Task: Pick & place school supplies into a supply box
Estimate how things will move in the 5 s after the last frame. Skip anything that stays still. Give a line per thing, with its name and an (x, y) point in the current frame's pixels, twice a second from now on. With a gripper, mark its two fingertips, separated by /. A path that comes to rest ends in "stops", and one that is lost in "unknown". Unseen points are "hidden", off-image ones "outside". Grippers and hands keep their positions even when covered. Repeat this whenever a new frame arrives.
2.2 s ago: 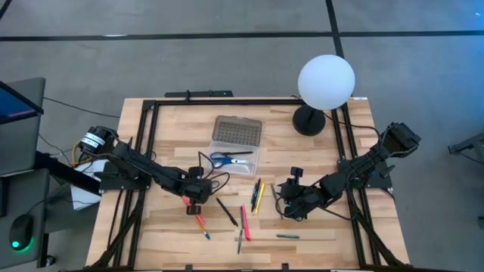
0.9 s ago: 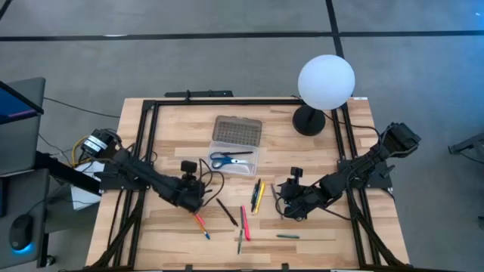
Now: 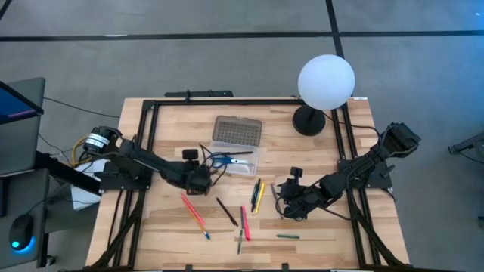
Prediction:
yellow pencil: (204, 178) (211, 173) (213, 172) (215, 173) (217, 182) (212, 192) hidden hidden (222, 174) stops
robot's left gripper: (199, 165)/(199, 170) (201, 167)/(201, 175) (201, 170)/(201, 177) (202, 177)/(202, 182) (203, 188)/(202, 193) (202, 194)/(201, 195) (203, 189)/(203, 189) (204, 187)/(204, 187) (205, 172)/(205, 178) stops

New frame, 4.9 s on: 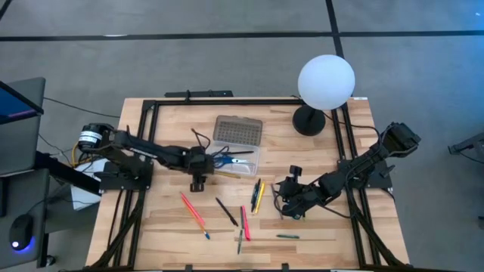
yellow pencil: (222, 174) (223, 174) (223, 178) (224, 184) (225, 189) (226, 195) (223, 193) stops
robot's left gripper: (204, 168)/(204, 176) (204, 173)/(204, 181) (203, 183)/(203, 192) (207, 190)/(205, 198) (206, 188)/(205, 194) (201, 194)/(201, 194) (195, 194)/(194, 195) (192, 196)/(191, 201) (199, 188)/(199, 194) (211, 188)/(211, 194) (216, 193)/(215, 199)
robot's right gripper: (275, 191)/(276, 185) (275, 191)/(276, 185) (275, 191)/(276, 185) (275, 191)/(276, 185) (275, 191)/(276, 185) (275, 191)/(276, 185) (275, 191)/(276, 185) (275, 191)/(276, 185) (272, 193)/(273, 187) (266, 199)/(266, 193) (266, 199)/(266, 193)

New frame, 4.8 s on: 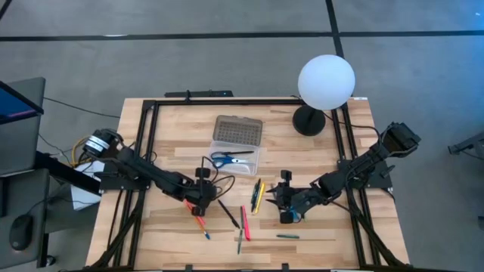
yellow pencil: (220, 193) (223, 192) (225, 192) (227, 193) (227, 195) (226, 198) (226, 199) (226, 199) (229, 199) hidden (250, 181)
robot's left gripper: (213, 192)/(213, 197) (222, 183)/(221, 189) (229, 188)/(228, 193) (225, 189)/(224, 195) (217, 193)/(217, 199) (218, 193)/(218, 199) (219, 193)/(219, 199) (219, 193)/(219, 199) (220, 187)/(220, 192) (217, 177)/(219, 182) (205, 173)/(208, 178)
robot's right gripper: (266, 199)/(266, 193) (266, 199)/(266, 193) (258, 205)/(258, 199) (241, 202)/(240, 196) (240, 198)/(239, 192) (238, 201)/(237, 195) (236, 201)/(235, 195) (240, 196)/(240, 196) (242, 193)/(242, 193) (243, 191)/(243, 191) (249, 176)/(249, 176)

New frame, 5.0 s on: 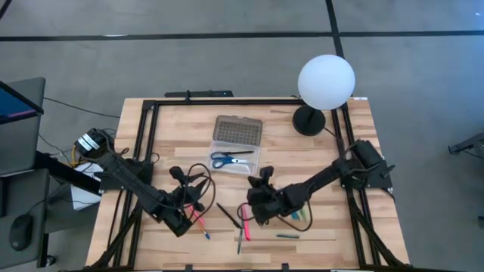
yellow pencil: (250, 181) (232, 159) (232, 158) (231, 160) (231, 162) stops
pink pen: (193, 209) (193, 209) (193, 209) (193, 209) (193, 209) (193, 209) (194, 208) (193, 207) (193, 206) (197, 202) (200, 199)
orange pencil with blue eraser cap: (197, 219) (197, 219) (197, 219) (197, 219) (197, 219) (197, 219) (195, 220) (190, 227) (190, 233) stops
robot's left gripper: (205, 173)/(208, 178) (204, 176)/(207, 181) (203, 177)/(206, 182) (201, 190)/(201, 196) (194, 202)/(193, 208) (200, 209)/(198, 215) (203, 215)/(201, 221) (203, 217)/(201, 222) (198, 209)/(197, 214) (201, 199)/(200, 200) (206, 191)/(206, 191)
robot's right gripper: (249, 176)/(249, 176) (252, 164)/(252, 164) (249, 164)/(249, 163) (248, 167)/(250, 162) (250, 175)/(250, 170) (250, 183)/(250, 178) (252, 191)/(252, 186) (252, 192)/(252, 187) stops

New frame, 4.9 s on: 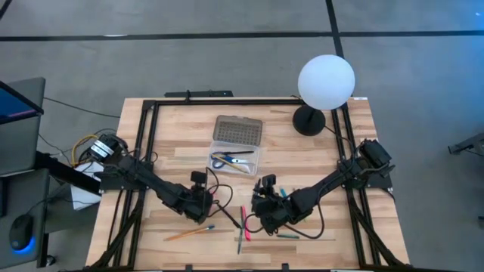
pink pen: (200, 199) (200, 198) hidden (197, 190) (197, 189) (198, 189) (200, 192) (205, 194) (209, 194) (213, 194) (214, 194)
robot's left gripper: (206, 192)/(206, 192) (207, 191)/(207, 191) (202, 186)/(201, 193) (193, 188)/(193, 195) (195, 190)/(195, 193) (196, 190)/(196, 192) (197, 192)/(197, 192) (209, 196)/(209, 196) (212, 196)/(212, 196) (213, 193)/(212, 198) (213, 190)/(212, 196)

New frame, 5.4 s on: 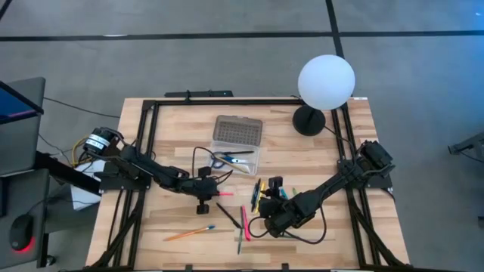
robot's left gripper: (216, 193)/(216, 193) (220, 192)/(220, 192) (224, 192)/(224, 192) (219, 197)/(219, 198) (213, 195)/(214, 199) (211, 197)/(212, 197) (210, 195)/(210, 196) (212, 195)/(212, 195) (216, 196)/(216, 196) (213, 200)/(213, 202) (207, 196)/(208, 201)

